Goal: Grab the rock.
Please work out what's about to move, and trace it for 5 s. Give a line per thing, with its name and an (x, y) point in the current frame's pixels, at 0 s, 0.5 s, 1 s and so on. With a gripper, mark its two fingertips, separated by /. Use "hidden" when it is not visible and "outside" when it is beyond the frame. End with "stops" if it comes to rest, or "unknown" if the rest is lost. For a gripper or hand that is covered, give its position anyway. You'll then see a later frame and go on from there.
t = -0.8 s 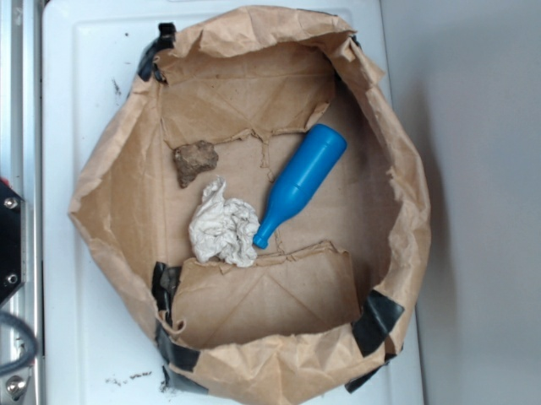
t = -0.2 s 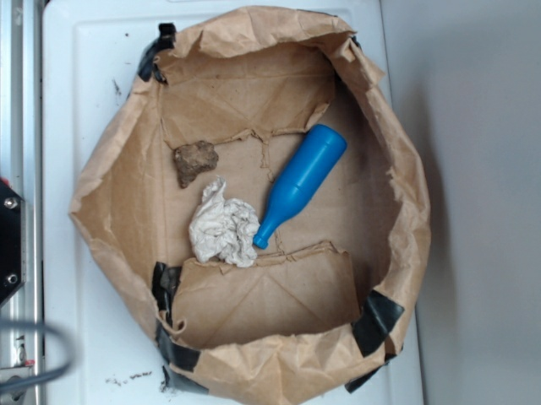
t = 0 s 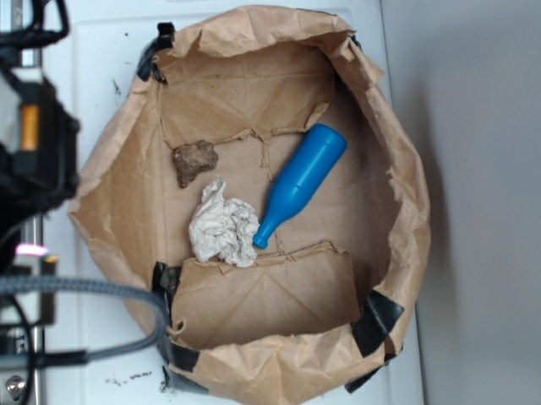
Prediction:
brown rock: (195, 162) hidden hidden hidden (194, 160) (194, 156) hidden (190, 147) (190, 147) hidden hidden
crumpled white paper: (223, 225) (223, 225) (223, 225) (223, 225) (232, 228) (238, 223) stops
black robot gripper: (46, 165)/(51, 110) (178, 165)/(187, 107) (199, 170)/(212, 113) (216, 171)/(234, 118) (224, 160)/(249, 118) (221, 157)/(247, 118) (205, 150)/(224, 109) (145, 151)/(165, 105) (161, 141)/(179, 97) (186, 136)/(203, 94) (201, 138)/(216, 96)

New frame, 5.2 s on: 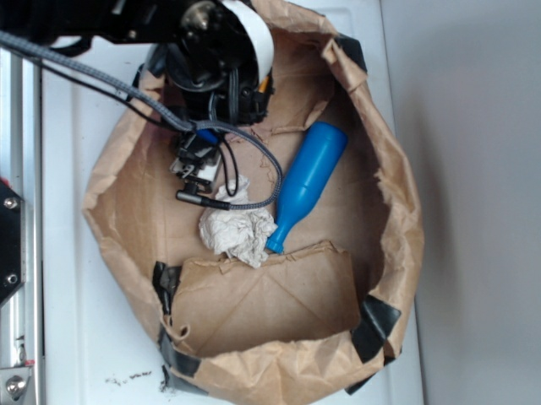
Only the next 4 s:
brown paper bag: (258, 202) (251, 207) (243, 211) (252, 206) (253, 206) (250, 209) (251, 207) stops
black robot gripper: (207, 139)/(221, 97) (165, 166)/(183, 121) (127, 186)/(150, 139) (159, 179)/(178, 132) (160, 176)/(178, 129) (148, 184)/(168, 137) (158, 190)/(178, 145) (174, 190)/(193, 148) (190, 190)/(209, 152)

